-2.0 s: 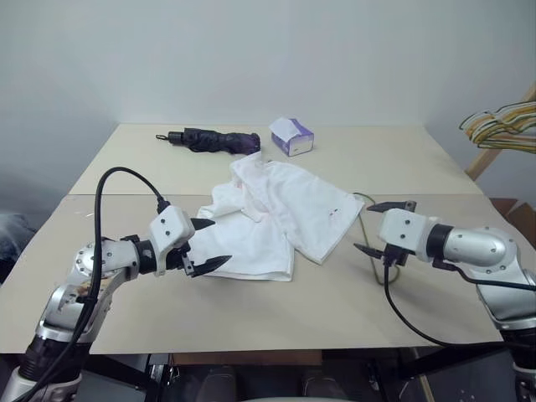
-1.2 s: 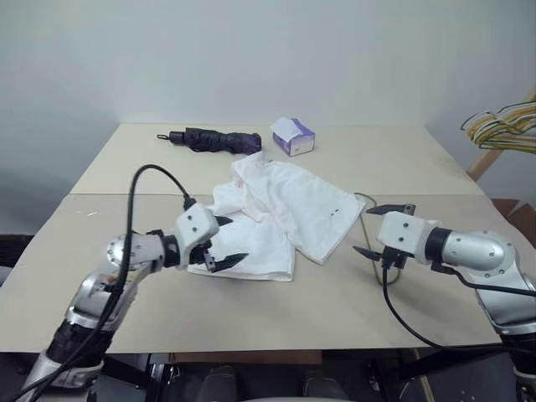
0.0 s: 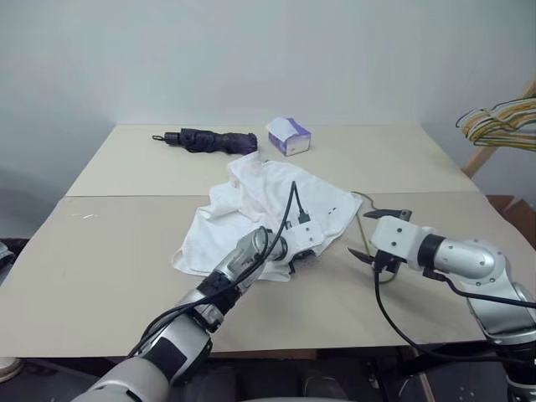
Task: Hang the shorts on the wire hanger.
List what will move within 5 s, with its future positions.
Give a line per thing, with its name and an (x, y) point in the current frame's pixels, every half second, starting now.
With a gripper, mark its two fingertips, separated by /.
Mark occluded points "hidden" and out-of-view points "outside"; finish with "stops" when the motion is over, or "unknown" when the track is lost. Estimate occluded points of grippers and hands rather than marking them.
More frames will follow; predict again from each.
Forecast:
white shorts: (266, 219) (265, 219) (250, 226) (226, 223) (222, 226) (216, 226) (213, 226) (209, 225) (201, 224) (196, 223) (191, 222)
left gripper: (312, 239)/(318, 255) (308, 246)/(311, 250) (234, 249)/(234, 253) (178, 233)/(179, 236) (166, 231)/(166, 266) (262, 245)/(270, 279) (286, 257)/(303, 282) (269, 265)/(276, 277) (239, 270)/(241, 273) (186, 252)/(187, 254) (142, 236)/(142, 239)
right gripper: (363, 215)/(348, 248) (362, 210)/(347, 244) (362, 209)/(346, 243) (358, 212)/(343, 245) (356, 216)/(342, 250) (357, 217)/(341, 250) (359, 216)/(342, 248) (359, 214)/(341, 247) (342, 212)/(329, 244) (294, 219)/(292, 248) (254, 222)/(264, 248)

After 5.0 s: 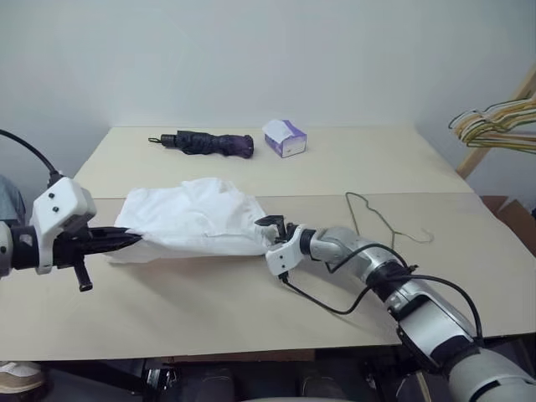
white shorts: (191, 222) (196, 227) (214, 243) (223, 204) (236, 65) (241, 216) (237, 247) (227, 262) stops
green wire hanger: (379, 234) (379, 234) (379, 234) (379, 234) (379, 234) (379, 234) (379, 234) (379, 234) (375, 233) (370, 231) (350, 217)
left gripper: (142, 236)/(142, 239) (145, 248)/(145, 251) (154, 269)/(154, 271) (179, 147)/(180, 150) (134, 13)/(137, 18) (174, 276)/(174, 279) (162, 312)/(161, 319) (190, 251)/(190, 293) (224, 221)/(231, 265) (250, 213)/(260, 255) (254, 205)/(263, 238)
right gripper: (254, 222)/(264, 248) (279, 235)/(283, 248) (313, 265)/(313, 269) (292, 152)/(292, 157) (357, 22)/(355, 27) (310, 252)/(311, 255) (318, 275)/(319, 278) (344, 230)/(331, 255) (355, 222)/(339, 240) (356, 239)/(343, 250) (347, 236)/(344, 240)

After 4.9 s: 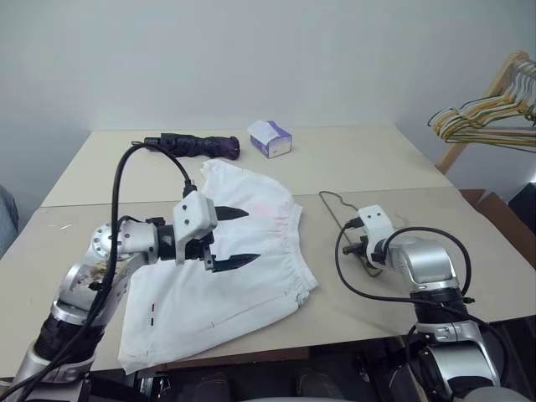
green wire hanger: (362, 229) (305, 169) (274, 170) (252, 160) (231, 136) (211, 113) (219, 116) (226, 120) (248, 88) (319, 143) (360, 229)
left gripper: (250, 214)/(260, 255) (270, 170)/(273, 173) (261, 167)/(264, 169) (246, 161)/(249, 163) (222, 140)/(224, 143) (199, 123)/(201, 126) (205, 126)/(207, 130) (211, 129)/(213, 133) (232, 143)/(237, 160) (220, 203)/(234, 230) (223, 238)/(236, 268)
right gripper: (355, 245)/(352, 249) (315, 202)/(313, 205) (292, 212)/(290, 215) (288, 213)/(285, 221) (304, 202)/(297, 225) (311, 205)/(308, 229) (294, 215)/(291, 229) (276, 224)/(275, 229) (270, 209)/(270, 212) (323, 226)/(323, 230) (373, 285)/(373, 288)

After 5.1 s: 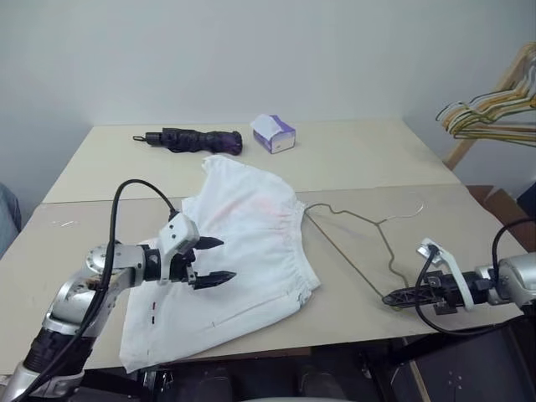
white shorts: (224, 265) (224, 265) (224, 265) (224, 265) (224, 264) (225, 263) (230, 257) (236, 250) (224, 258) (213, 266) (212, 264)
green wire hanger: (367, 247) (368, 250) (367, 252) (366, 254) (358, 250) (342, 248) (324, 219) (307, 188) (279, 195) (251, 203) (245, 197)
left gripper: (224, 243)/(237, 274) (229, 247)/(241, 279) (233, 249)/(244, 281) (235, 250)/(246, 283) (235, 251)/(245, 285) (237, 255)/(248, 289) (232, 240)/(244, 274) (226, 223)/(240, 257) (223, 201)/(225, 233) (220, 180)/(211, 209) (210, 187)/(209, 206)
right gripper: (382, 298)/(383, 301) (384, 301)/(385, 305) (383, 303)/(384, 306) (382, 305)/(383, 308) (376, 303)/(377, 307) (371, 296)/(372, 299) (352, 267)/(353, 270) (332, 240)/(333, 243) (318, 238)/(319, 241) (304, 235)/(304, 239) (316, 218)/(310, 233)

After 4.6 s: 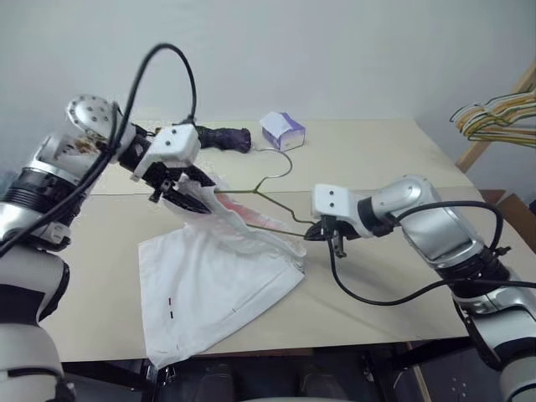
white shorts: (213, 266) (212, 264) (211, 261) (207, 259) (209, 258) (228, 258) (247, 251) (257, 241) (254, 239) (260, 238) (260, 239)
green wire hanger: (251, 203) (244, 196) (236, 189) (232, 175) (227, 172) (224, 182) (230, 187) (239, 186) (246, 188) (250, 182) (251, 182)
left gripper: (216, 185)/(212, 213) (209, 188)/(208, 204) (202, 191)/(204, 195) (200, 182)/(202, 185) (193, 181)/(195, 184) (188, 192)/(190, 194) (196, 194)/(197, 196) (207, 190)/(209, 192) (214, 195)/(215, 197) (218, 191)/(219, 193) (219, 191)/(221, 194)
right gripper: (304, 235)/(304, 239) (319, 214)/(311, 231) (334, 192)/(318, 224) (294, 232)/(281, 248) (283, 240)/(282, 243) (303, 225)/(303, 228) (310, 201)/(310, 205) (303, 178)/(302, 182) (294, 179)/(293, 182) (296, 193)/(294, 198) (291, 195)/(289, 199)

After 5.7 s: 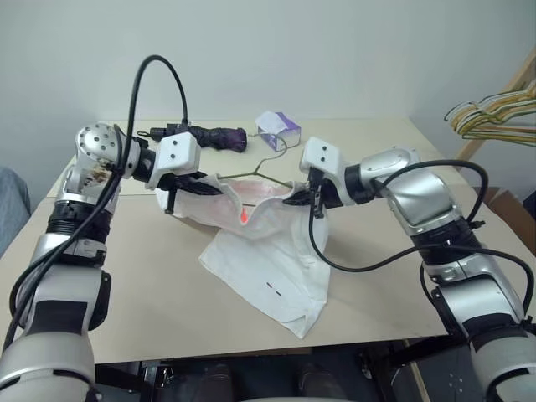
white shorts: (261, 240) (274, 238) (335, 237) (444, 224) (509, 222) (521, 228) (519, 233) (515, 236) (514, 250) (521, 267) (529, 278)
green wire hanger: (252, 183) (281, 177) (371, 172) (485, 172) hidden hidden hidden hidden hidden hidden hidden
left gripper: (221, 192)/(223, 194) (213, 153)/(218, 181) (224, 143)/(237, 183) (247, 150)/(261, 190) (257, 157)/(269, 198) (258, 159)/(269, 202) (258, 155)/(270, 200) (259, 150)/(271, 195) (223, 172)/(240, 209) (197, 200)/(219, 231) (188, 216)/(212, 244)
right gripper: (284, 199)/(282, 202) (307, 200)/(306, 204) (384, 205)/(384, 209) outside outside outside outside outside (419, 117)/(397, 139) (385, 163)/(363, 187) (352, 209)/(329, 234)

